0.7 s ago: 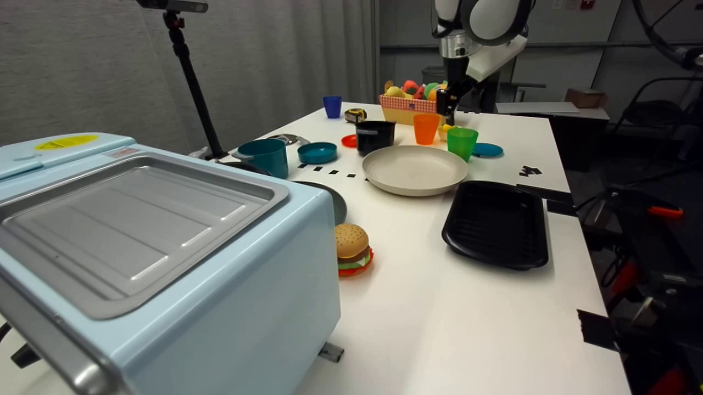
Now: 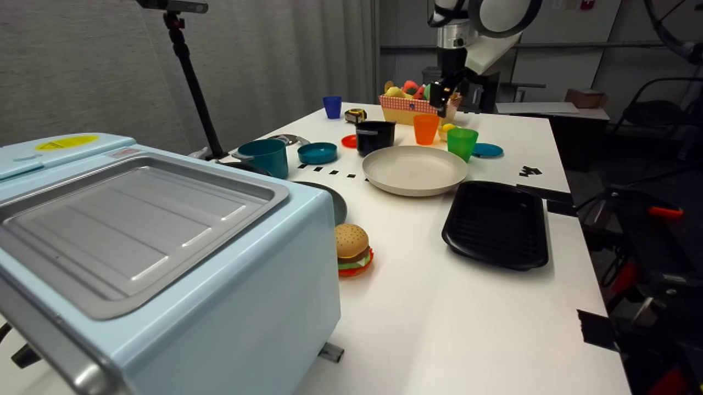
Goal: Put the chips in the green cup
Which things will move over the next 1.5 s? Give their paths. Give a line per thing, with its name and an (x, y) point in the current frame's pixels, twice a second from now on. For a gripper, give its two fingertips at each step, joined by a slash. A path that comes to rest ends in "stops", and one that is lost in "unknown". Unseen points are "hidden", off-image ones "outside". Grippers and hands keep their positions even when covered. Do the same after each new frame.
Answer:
gripper: (463, 96)/(442, 115) (448, 75)/(431, 96) (450, 68)/(433, 89) (450, 68)/(433, 89)

